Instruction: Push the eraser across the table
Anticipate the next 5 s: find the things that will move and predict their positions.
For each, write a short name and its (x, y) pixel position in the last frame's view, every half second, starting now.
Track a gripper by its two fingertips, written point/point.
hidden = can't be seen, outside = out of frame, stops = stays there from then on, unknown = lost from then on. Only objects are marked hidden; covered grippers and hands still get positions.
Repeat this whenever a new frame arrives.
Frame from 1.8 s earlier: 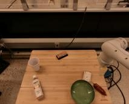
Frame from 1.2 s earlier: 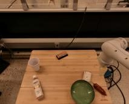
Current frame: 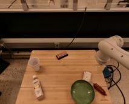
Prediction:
robot's right gripper: (98, 73)/(94, 59) (94, 69)/(89, 55) (89, 64)/(84, 51) (85, 62)/(80, 49) (83, 60)/(77, 48) (81, 59)/(75, 47) (81, 58)/(75, 47) (80, 57)/(74, 46) (80, 57)/(74, 46) stops

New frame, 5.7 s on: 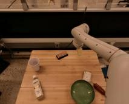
robot's right gripper: (79, 56)/(73, 46) (79, 56)/(74, 46) (79, 56)/(74, 46) (79, 56)/(74, 46) (78, 55)/(75, 48) (77, 52)/(77, 51) (76, 52)/(76, 51) (75, 54)/(74, 53) (73, 55)/(72, 54) (71, 56)/(70, 55) (68, 57)/(68, 56)

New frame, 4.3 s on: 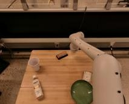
robot's right gripper: (72, 56)/(72, 55) (69, 57)/(68, 56) (64, 57)/(64, 56) (61, 58)/(61, 57) (61, 59)/(60, 58) (61, 59)/(60, 59) (60, 60)/(60, 59) (61, 60)/(60, 59) (61, 60)/(60, 59) (64, 59)/(63, 58) (65, 58)/(64, 57)

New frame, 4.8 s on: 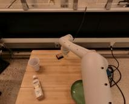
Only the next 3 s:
orange and black eraser: (62, 56) (61, 55) (60, 55) (59, 55) (59, 55) (55, 54) (52, 54)
robot's right gripper: (65, 58)/(64, 57) (65, 57)/(64, 56) (63, 57)/(63, 56) (63, 57)/(62, 56) (62, 56)/(61, 56) (60, 56)/(59, 55) (56, 54)/(55, 54)

